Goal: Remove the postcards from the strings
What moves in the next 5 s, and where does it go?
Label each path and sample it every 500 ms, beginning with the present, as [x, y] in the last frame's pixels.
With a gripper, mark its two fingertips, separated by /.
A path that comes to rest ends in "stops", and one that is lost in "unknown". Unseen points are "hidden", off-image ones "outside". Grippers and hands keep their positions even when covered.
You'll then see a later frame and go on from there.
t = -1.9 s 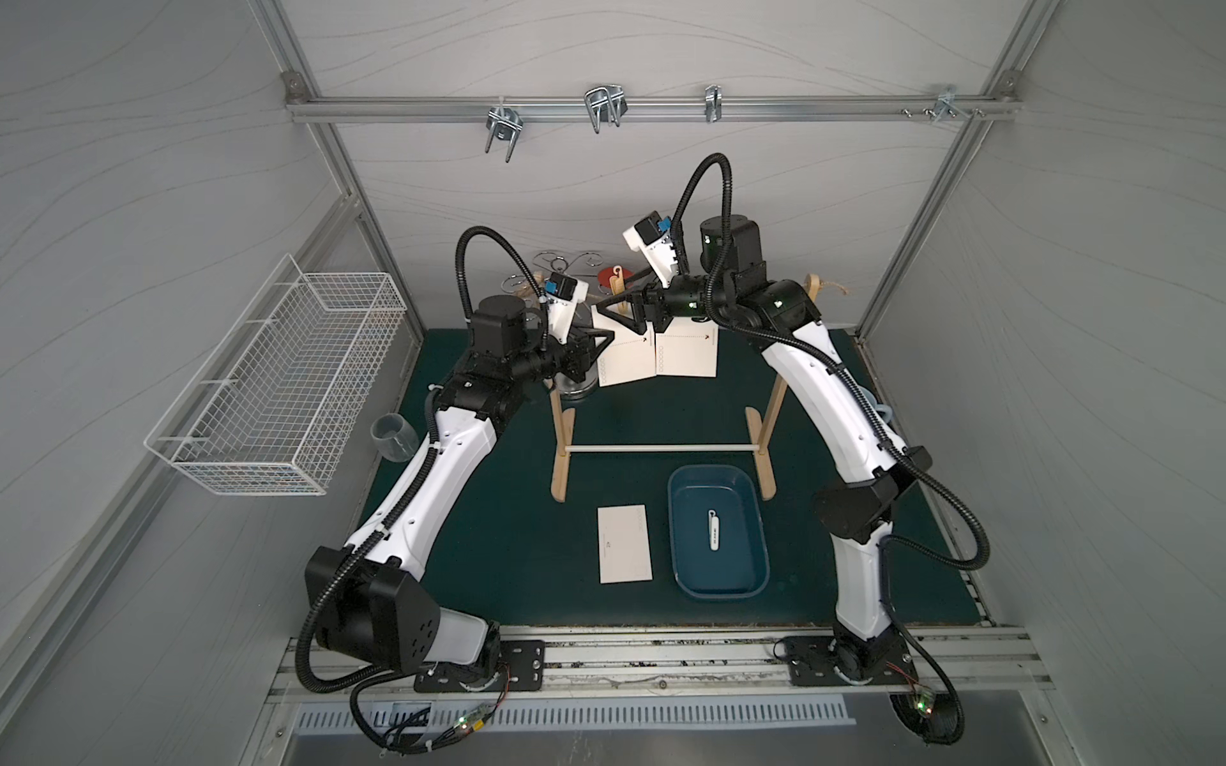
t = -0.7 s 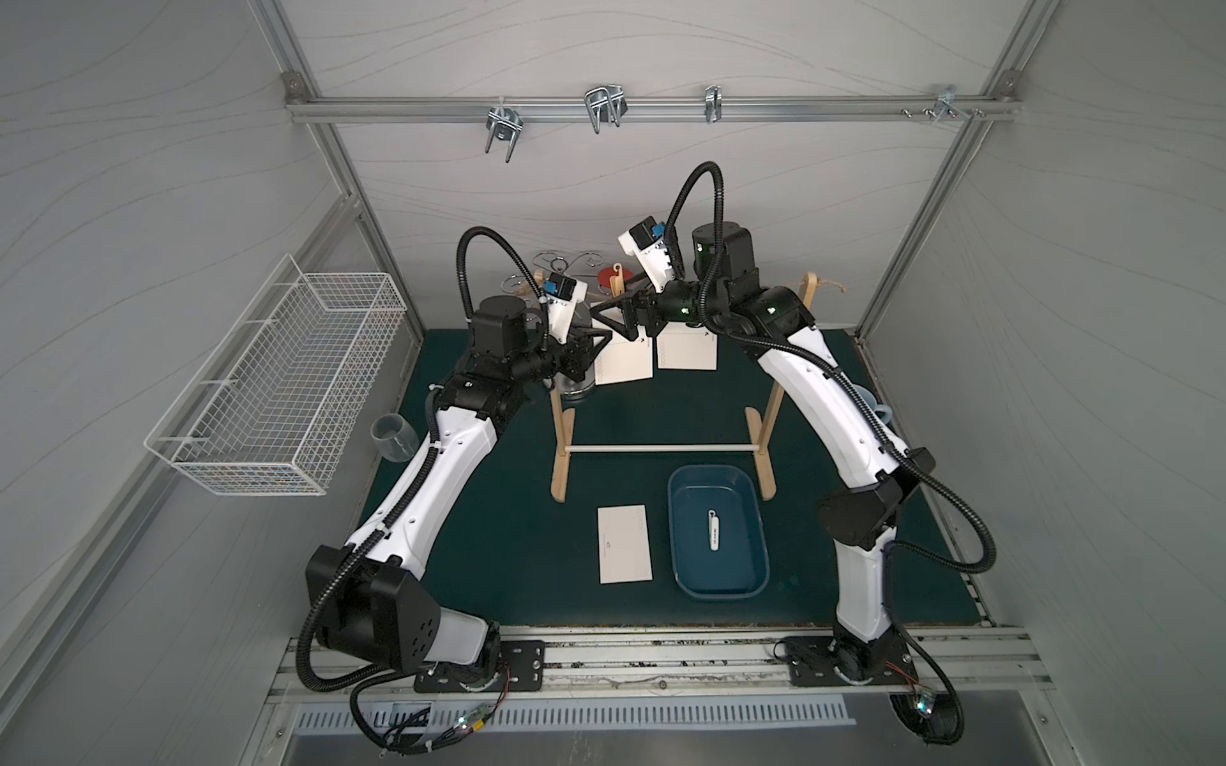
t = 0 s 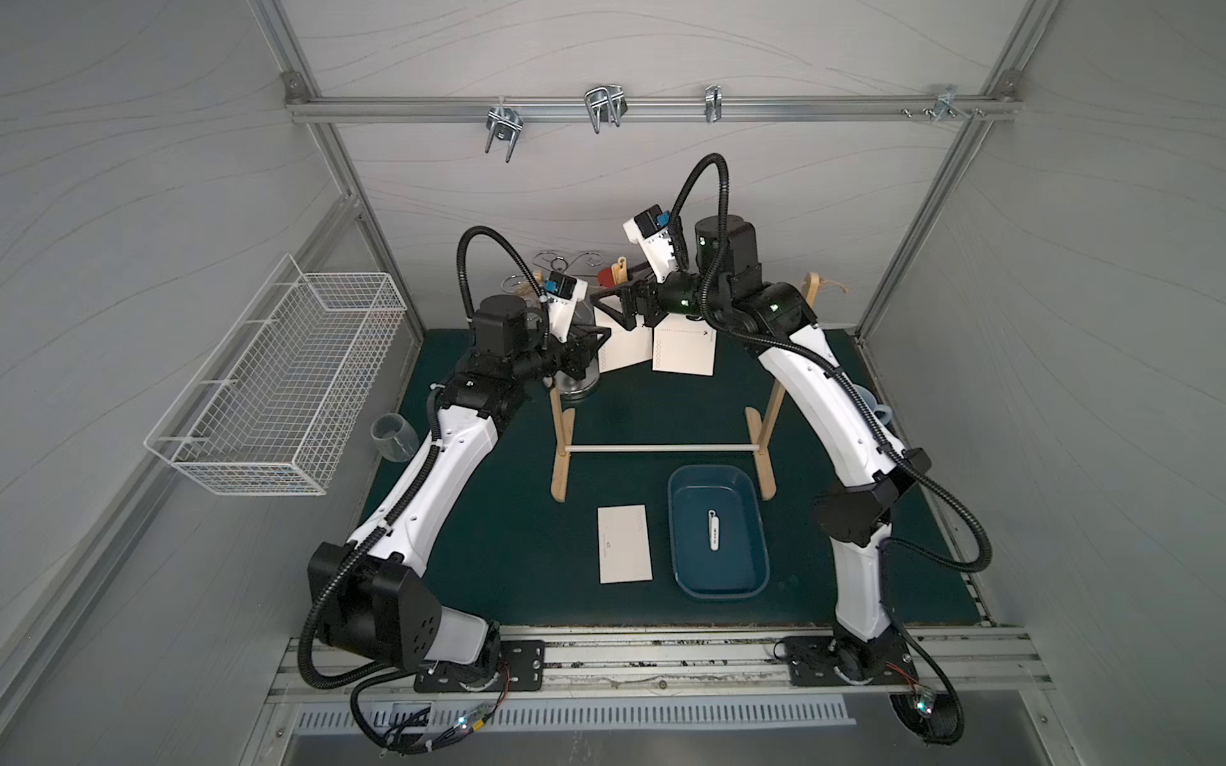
right gripper: [590, 299]/[619, 276] [591, 300]/[620, 278] [594, 302]/[622, 281] [600, 304]/[625, 283] [608, 302]/[631, 282] [611, 308]/[632, 283] stops

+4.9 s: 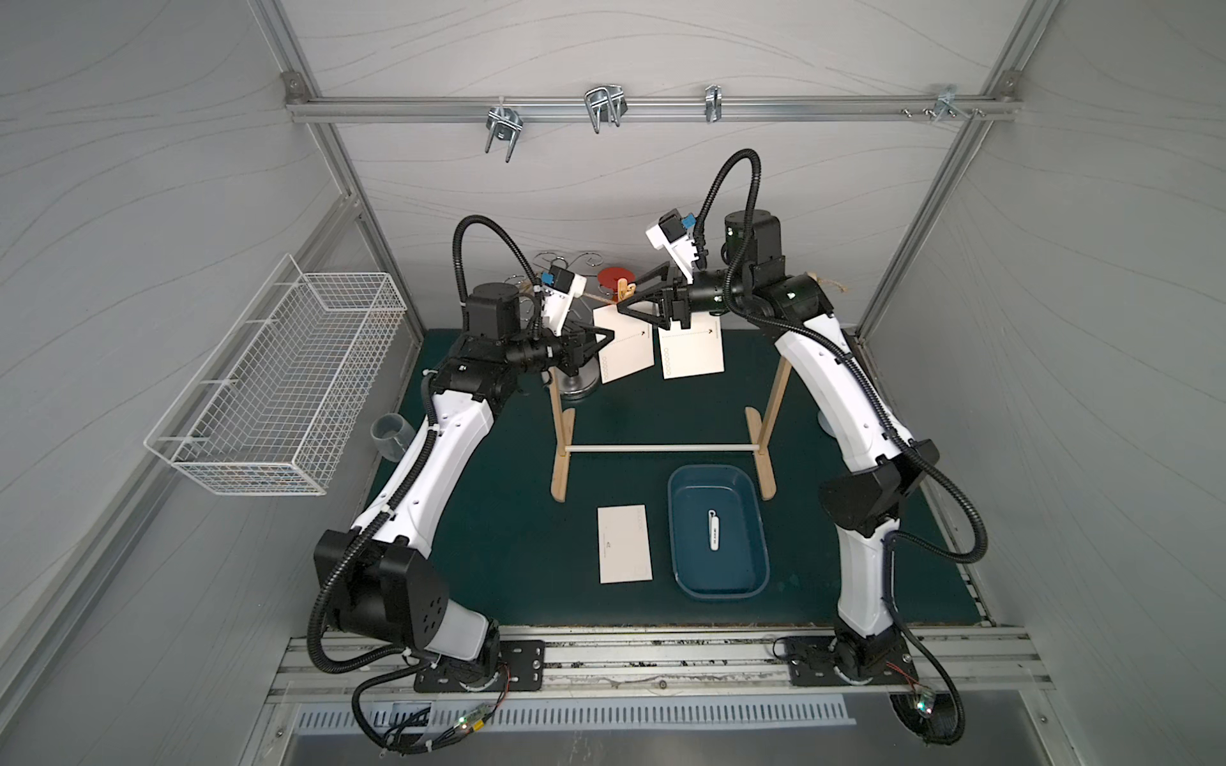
cream postcard: [625, 341] [626, 345] [628, 345] [625, 347] [624, 361] [623, 397] [630, 454] [634, 479] stops
cream postcard: [690, 343] [690, 350] [691, 350] [692, 350] [693, 345] [682, 335] [679, 331] stops
yellow clothespin: [623, 297] [623, 297] [625, 295] [625, 294] [631, 289] [638, 280] [645, 271] [669, 284] [711, 383] [726, 499] [733, 538]
left gripper: [617, 335]/[615, 331] [617, 337]/[615, 333] [619, 337]/[617, 333] [619, 337]/[617, 333] [618, 338]/[615, 333] [615, 340]/[612, 332] [615, 341]/[611, 331] [613, 343]/[609, 334] [604, 365]/[597, 354] [609, 402]/[602, 391] [613, 416]/[605, 404]
right gripper: [617, 308]/[630, 285] [619, 303]/[628, 291] [620, 299]/[628, 291] [620, 298]/[627, 291] [625, 293]/[633, 285] [631, 283]/[639, 276] [637, 275]/[646, 267] [662, 288]/[671, 280] [705, 386]/[715, 379] [721, 501]/[729, 494] [727, 540]/[734, 532]

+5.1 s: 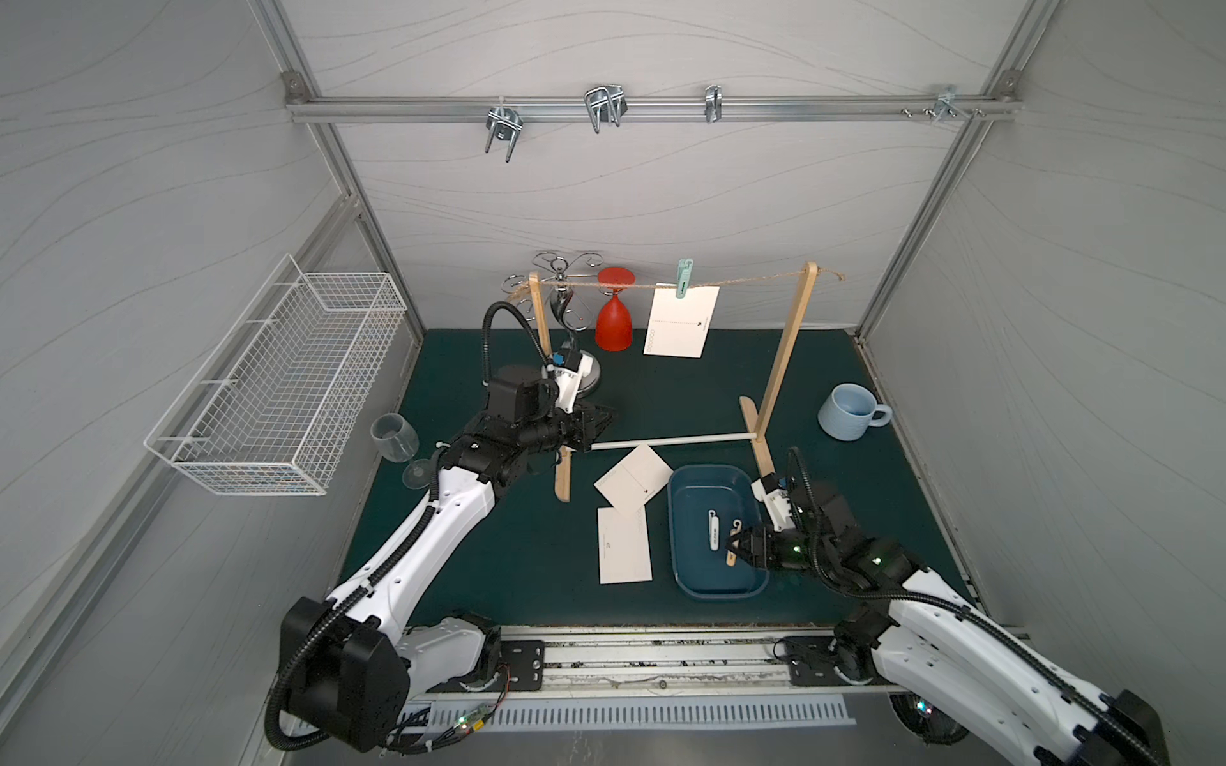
left gripper: [613, 417]/[605, 406] [621, 394]/[613, 382] [629, 370]/[621, 359] [643, 349]/[635, 339] [658, 338]/[652, 330] [666, 332]/[660, 324] [672, 330]/[667, 323] stops
right gripper: [728, 544]/[736, 536] [721, 480]/[737, 470] [714, 417]/[739, 404] [720, 327]/[750, 305] [720, 277]/[746, 254] [714, 263]/[736, 241] [712, 258]/[732, 237] [705, 251]/[724, 232] [689, 246]/[709, 229] [677, 257]/[697, 240] [670, 274]/[688, 255]

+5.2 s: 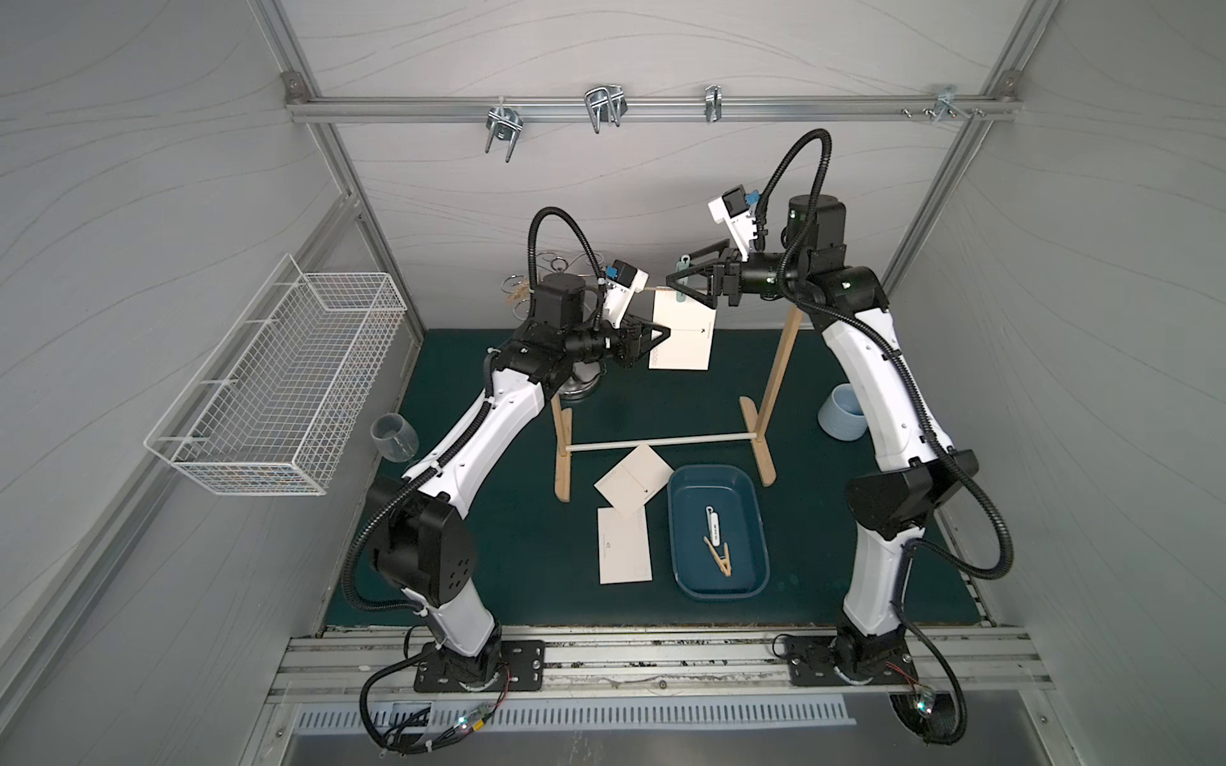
cream postcard: [682, 329] [680, 333] [680, 333] [681, 333] [682, 333] [680, 333] [672, 378] [677, 422] stops
mint green clothespin: [682, 280] [684, 283] [684, 285] [685, 286] [686, 287] [687, 286] [691, 275] [701, 264] [731, 270] [728, 381] [721, 487]
left gripper: [672, 333]/[670, 329] [670, 335]/[669, 331] [670, 335]/[669, 331] [670, 335]/[669, 331] [670, 335]/[669, 331] [670, 335]/[669, 331] [666, 337]/[661, 328] [660, 342]/[654, 332] [651, 350]/[646, 341] [642, 376]/[635, 367] [631, 404]/[623, 394]
right gripper: [665, 280]/[686, 259] [663, 287]/[682, 266] [669, 287]/[682, 270] [674, 286]/[685, 273] [678, 285]/[688, 276] [680, 284]/[688, 276] [683, 271]/[691, 264] [695, 260]/[702, 253] [723, 265]/[733, 255] [721, 377]/[730, 368] [716, 485]/[724, 477]

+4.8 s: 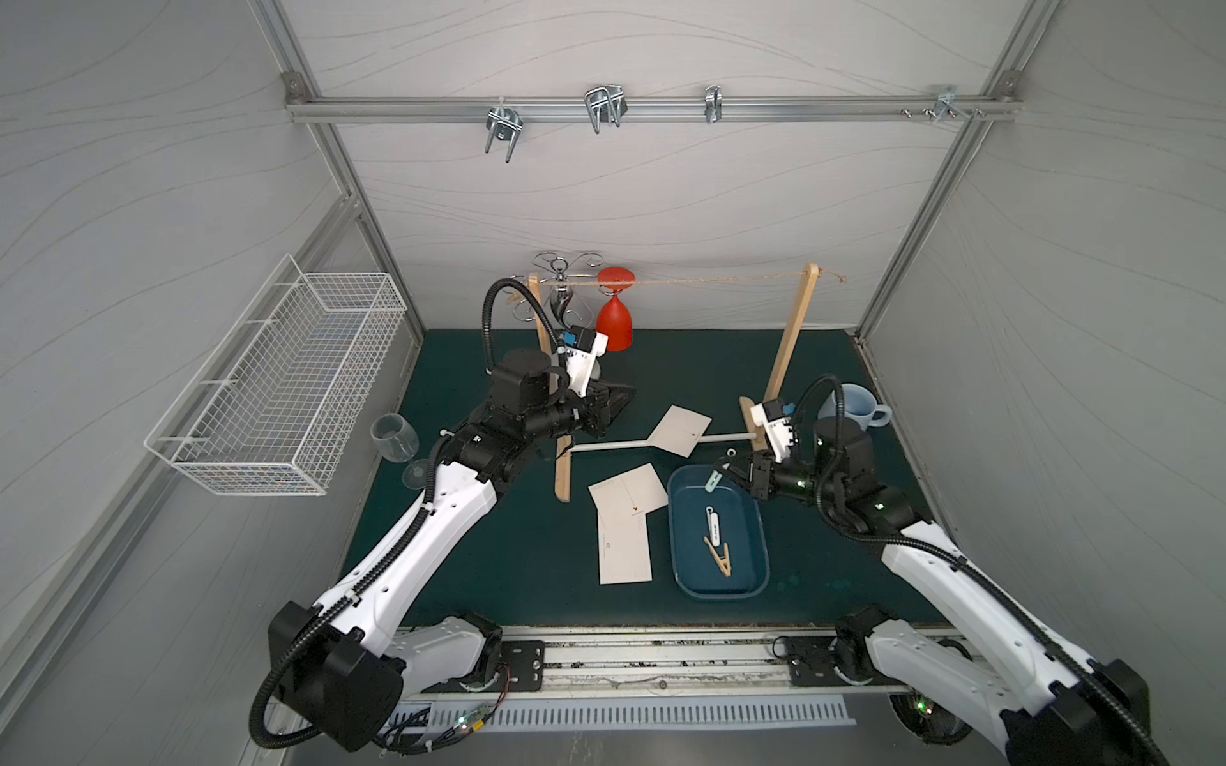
mint green clothespin: [720, 471] [722, 516] [710, 522] [686, 519] stops
left gripper: [636, 396]/[628, 387] [620, 419]/[613, 409] [613, 431]/[606, 421] [601, 432]/[592, 421] [568, 431]/[558, 422] [541, 438]/[530, 430] [533, 452]/[520, 444] stops
right gripper: [715, 469]/[722, 462] [718, 514]/[726, 506] [710, 514]/[721, 503] [720, 486]/[737, 470] [763, 442]/[778, 430] [785, 443]/[798, 430] [790, 447]/[803, 434] [780, 450]/[791, 437] [767, 459]/[775, 445] stops

